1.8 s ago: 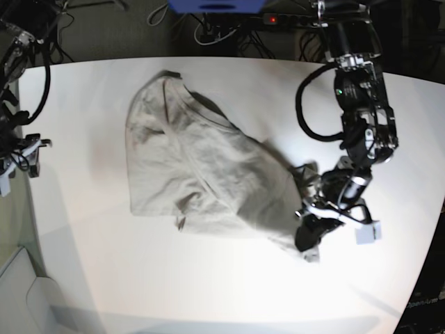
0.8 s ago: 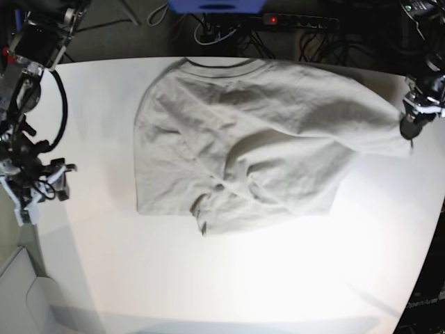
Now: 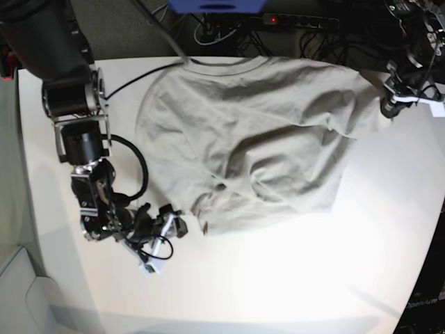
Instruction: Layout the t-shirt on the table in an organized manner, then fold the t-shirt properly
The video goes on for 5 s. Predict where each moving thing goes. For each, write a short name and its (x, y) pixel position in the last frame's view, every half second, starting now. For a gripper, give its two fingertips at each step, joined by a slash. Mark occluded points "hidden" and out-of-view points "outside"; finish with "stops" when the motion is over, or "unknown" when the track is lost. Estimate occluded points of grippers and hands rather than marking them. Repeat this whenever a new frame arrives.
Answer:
light grey t-shirt: (247, 139) (248, 139) (246, 139) (239, 141) (234, 142) (233, 143) (233, 143) (233, 143) (233, 143) (226, 142) (207, 139)
robot's left gripper: (389, 116)/(388, 116) (388, 115)/(387, 116) (389, 115)/(389, 116) (393, 121)/(390, 124) (403, 125)/(387, 139) (404, 135)/(388, 147) (401, 133)/(385, 146) (401, 134)/(381, 150) (427, 157)/(410, 175) (431, 159)/(412, 178) (430, 172)/(414, 193)
robot's right gripper: (184, 230)/(166, 236) (202, 208)/(185, 214) (164, 201)/(163, 201) (142, 199)/(142, 199) (144, 202)/(136, 205) (148, 197)/(138, 202) (163, 184)/(152, 192) (137, 161)/(125, 167) (138, 151)/(126, 156) (134, 158)/(133, 158) (86, 152)/(85, 152)

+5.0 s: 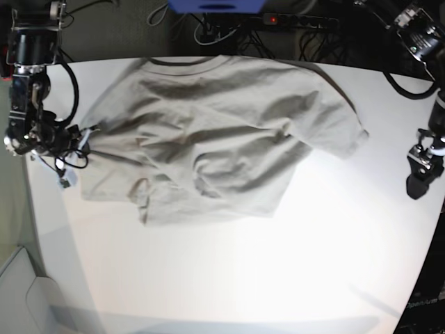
light grey t-shirt: (207, 139) (187, 139) (189, 147) (182, 150) (182, 150) (182, 150) (185, 148) (174, 150) (157, 159) (153, 159) (155, 152)
robot's left gripper: (430, 172)/(414, 193) (415, 171)/(400, 192) (414, 163)/(397, 184) (413, 160)/(397, 180) (413, 157)/(396, 178) (415, 144)/(397, 163) (416, 148)/(398, 168) (415, 149)/(398, 169) (394, 176)/(376, 195) (385, 184)/(368, 203) (373, 190)/(353, 208)
robot's right gripper: (86, 152)/(85, 152) (70, 192)/(69, 192) (54, 244)/(53, 245) outside (137, 210)/(130, 216) (155, 199)/(143, 206) (178, 181)/(167, 190) (158, 202)/(157, 203) (109, 221)/(108, 222) (162, 121)/(161, 122) (168, 106)/(167, 108)

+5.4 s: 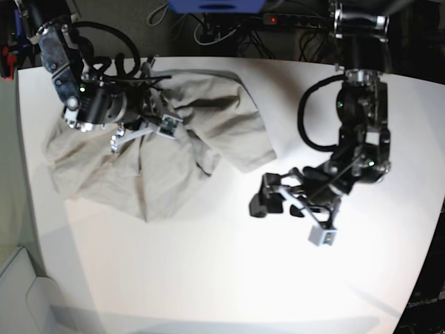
light grey t-shirt: (156, 146) (156, 146) (158, 146) (190, 154) (235, 153) (245, 152) (230, 157) (205, 166) (193, 167) stops
robot's left gripper: (287, 213)/(252, 210) (212, 219)/(177, 211) (187, 202)/(174, 200) (261, 216)/(259, 216) (329, 161)/(327, 162) (337, 148)/(328, 152) (362, 145)/(343, 154) (406, 131)/(392, 143) (345, 147)/(329, 156) (304, 188)/(289, 198) (290, 200)/(276, 211)
robot's right gripper: (163, 106)/(161, 112) (168, 103)/(162, 115) (172, 103)/(166, 116) (148, 112)/(142, 123) (158, 139)/(152, 150) (192, 147)/(185, 158) (196, 143)/(196, 144) (117, 176)/(116, 177) (90, 206)/(89, 207) (100, 187)/(99, 188) (98, 183)/(97, 183)

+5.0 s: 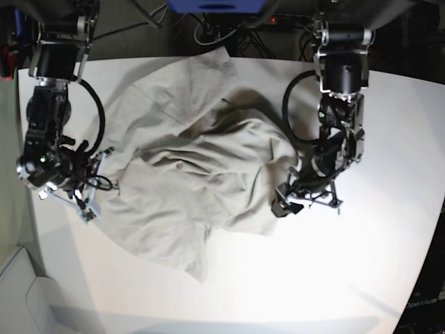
light grey t-shirt: (193, 167) (196, 165) (212, 164) (216, 156) (219, 153) (219, 153) (219, 153) (219, 153) (225, 158) (237, 168) (242, 170)
robot's left gripper: (290, 200)/(276, 211) (295, 191)/(294, 191) (376, 184)/(375, 185) (371, 117)/(370, 117) (347, 60)/(322, 71) (317, 113)/(293, 124) (314, 188)/(294, 204) (306, 188)/(289, 205) (329, 201)/(329, 201) (428, 230)/(427, 230) (399, 147)/(393, 164)
robot's right gripper: (98, 183)/(97, 183) (98, 183)/(97, 183) (100, 184)/(99, 184) (100, 182)/(99, 182) (100, 182)/(99, 182) (101, 180)/(100, 180) (101, 181)/(100, 182) (101, 181)/(100, 182) (101, 181)/(100, 182) (101, 180)/(100, 180) (106, 177)/(105, 178)

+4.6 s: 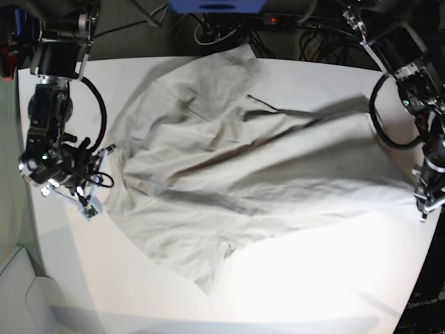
light grey t-shirt: (240, 170) (242, 170) (242, 170) (243, 169) (250, 161) (258, 152) (268, 141) (268, 142) (266, 145) (256, 148) (240, 152)
robot's left gripper: (423, 209)/(422, 210) (398, 142)/(389, 164) (391, 106)/(383, 127) (375, 110)/(371, 120) (358, 95)/(357, 96) (376, 52)/(375, 53) (393, 44)/(392, 45) (388, 40)/(387, 41) (353, 40)/(351, 49) (351, 71)/(350, 80) (370, 108)/(371, 117)
robot's right gripper: (101, 180)/(100, 180) (108, 177)/(107, 178) (113, 172)/(112, 172) (112, 172)/(112, 173) (116, 172)/(115, 173) (122, 173)/(121, 174) (129, 172)/(128, 173) (166, 155)/(165, 155) (164, 158)/(163, 159) (155, 181)/(154, 181) (131, 194)/(130, 194)

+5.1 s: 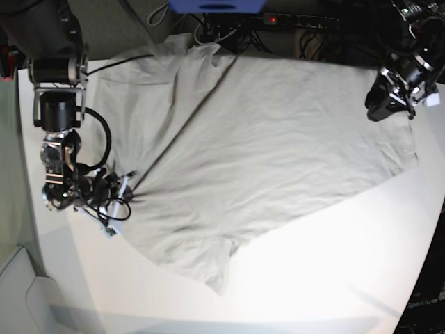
light grey t-shirt: (238, 152) (238, 152) (237, 152) (238, 154) (235, 158) (233, 159) (237, 159) (238, 159) (236, 160) (233, 161) (230, 161)
robot's left gripper: (372, 109)/(374, 118) (391, 109)/(393, 118) (393, 125)/(393, 125) (381, 152)/(380, 152) (384, 197)/(384, 197) (370, 224)/(370, 225) (397, 206)/(397, 206) (396, 189)/(396, 189) (394, 197)/(394, 197) (391, 193)/(390, 193) (395, 189)/(395, 189)
robot's right gripper: (130, 195)/(129, 196) (123, 214)/(122, 214) (130, 206)/(129, 206) (123, 203)/(122, 203) (99, 205)/(98, 205) (86, 202)/(85, 203) (88, 213)/(87, 213) (149, 248)/(148, 248) (167, 250)/(167, 250) (147, 226)/(146, 226) (95, 223)/(94, 223)

